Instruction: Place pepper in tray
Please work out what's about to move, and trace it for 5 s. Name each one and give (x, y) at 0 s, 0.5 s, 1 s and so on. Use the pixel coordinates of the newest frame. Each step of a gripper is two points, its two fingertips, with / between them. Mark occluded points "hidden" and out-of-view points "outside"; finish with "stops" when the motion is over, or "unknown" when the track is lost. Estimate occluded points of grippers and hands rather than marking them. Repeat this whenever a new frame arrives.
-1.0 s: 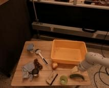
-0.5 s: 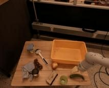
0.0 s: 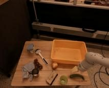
green pepper: (77, 76) (77, 76) (77, 76) (77, 76) (77, 76) (77, 76) (77, 76) (77, 76) (76, 78) (75, 78) (76, 77)
robot's right gripper: (71, 71)/(80, 71) (71, 71)/(80, 71) (71, 71)/(80, 71) (72, 73)/(80, 71) (74, 76)/(81, 70) (74, 77)/(80, 71) (72, 78)/(78, 72) (71, 79)/(77, 73) (72, 78)/(76, 74) (75, 76)/(75, 75) (76, 75)/(76, 75)

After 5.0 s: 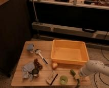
green pepper: (76, 77) (82, 72) (91, 64) (101, 50) (102, 42) (98, 39) (91, 38) (87, 38) (86, 38) (84, 40) (77, 44)
robot's right gripper: (76, 75)/(76, 75) (81, 72)/(81, 71) (91, 64)/(92, 64) (101, 51)/(102, 50) (103, 42)/(104, 42) (99, 40)/(100, 40) (92, 38)/(92, 38) (88, 38)/(89, 38) (88, 38)/(88, 38) (84, 41)/(84, 41) (76, 44)/(77, 44)

